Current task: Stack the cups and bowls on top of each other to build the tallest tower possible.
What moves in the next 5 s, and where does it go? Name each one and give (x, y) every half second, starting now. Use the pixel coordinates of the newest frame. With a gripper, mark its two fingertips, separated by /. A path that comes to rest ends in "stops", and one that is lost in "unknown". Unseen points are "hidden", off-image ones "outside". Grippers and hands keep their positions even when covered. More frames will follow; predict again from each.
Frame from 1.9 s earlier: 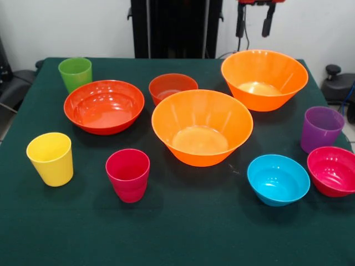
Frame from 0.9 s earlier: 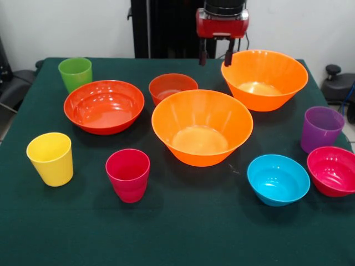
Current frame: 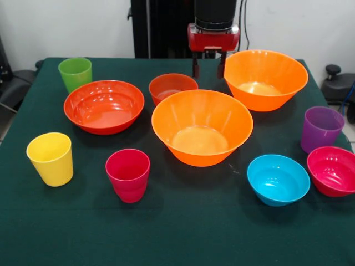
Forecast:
gripper: (219, 78)/(201, 78) (222, 78)/(204, 78) (222, 78)/(204, 78) (217, 85)/(199, 86) (208, 89)/(191, 89) (205, 89)/(188, 89) (204, 89)/(187, 89) (201, 88)/(184, 89) (198, 88)/(182, 88) stops

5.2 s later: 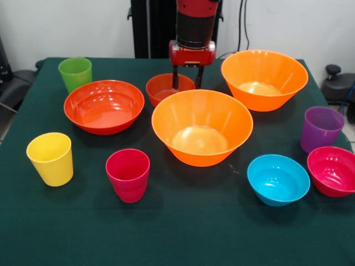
small translucent red-orange bowl: (170, 91) (169, 91) (169, 91) (169, 91) (168, 92) (162, 92) (162, 91) (162, 83) (164, 66) (173, 57) (175, 59)
gripper: (197, 88)/(181, 88) (196, 88)/(180, 88) (196, 88)/(180, 88) (196, 88)/(180, 88) (196, 88)/(180, 88) (188, 88)/(188, 88) (188, 86)/(188, 86) (188, 74)/(188, 74) (190, 52)/(190, 52) (205, 47)/(205, 47) (206, 49)/(206, 49)

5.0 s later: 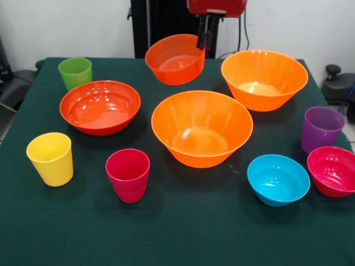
small translucent red-orange bowl: (175, 59) (172, 65) (167, 68) (156, 67) (150, 67) (145, 67) (144, 66) (144, 66) (145, 64) (148, 61) (164, 64)
gripper: (206, 49)/(206, 49) (202, 56)/(202, 56) (196, 59)/(196, 59) (184, 59)/(184, 59) (179, 59)/(179, 59) (173, 59)/(173, 59) (173, 59)/(173, 59) (174, 59)/(174, 59) (174, 58)/(174, 58) (176, 53)/(176, 53) (188, 54)/(188, 54)

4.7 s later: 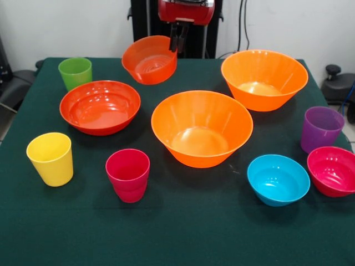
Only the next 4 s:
small translucent red-orange bowl: (150, 60) (173, 67) (183, 74) (182, 79) (176, 79) (177, 76) (173, 74) (170, 74) (168, 73)
gripper: (179, 52)/(179, 52) (201, 58)/(201, 58) (214, 68)/(214, 68) (205, 69)/(205, 69) (199, 67)/(199, 67) (201, 65)/(201, 65) (196, 64)/(196, 64) (193, 64)/(193, 64) (192, 63)/(192, 63)

